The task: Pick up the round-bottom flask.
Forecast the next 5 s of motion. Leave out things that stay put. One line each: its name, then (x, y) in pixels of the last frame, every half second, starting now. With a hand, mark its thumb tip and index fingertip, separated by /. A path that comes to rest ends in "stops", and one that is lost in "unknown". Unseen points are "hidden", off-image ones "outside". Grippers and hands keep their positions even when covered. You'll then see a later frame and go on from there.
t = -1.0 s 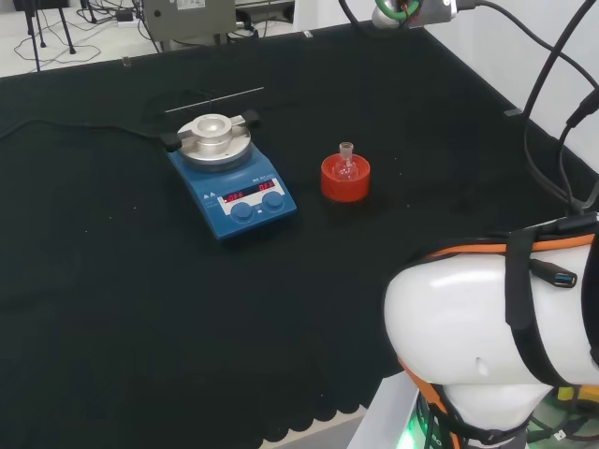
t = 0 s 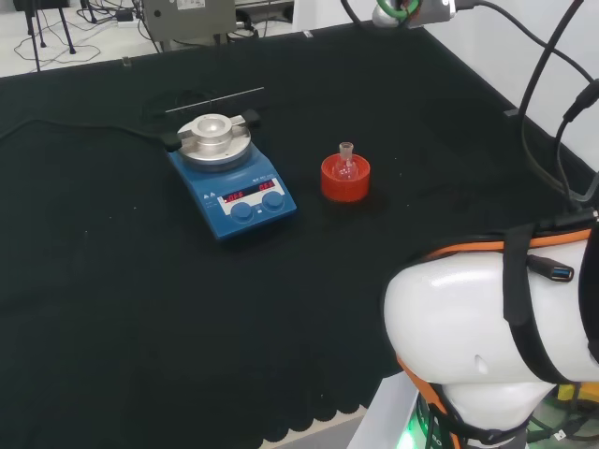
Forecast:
white robot hand: outside outside outside (326, 85)/(343, 46) (329, 117)/(345, 80) (332, 139)/(350, 104) (337, 161)/(355, 129) (340, 160)/(359, 128) (340, 158)/(358, 128) (337, 159)/(354, 134) (335, 160)/(351, 138)

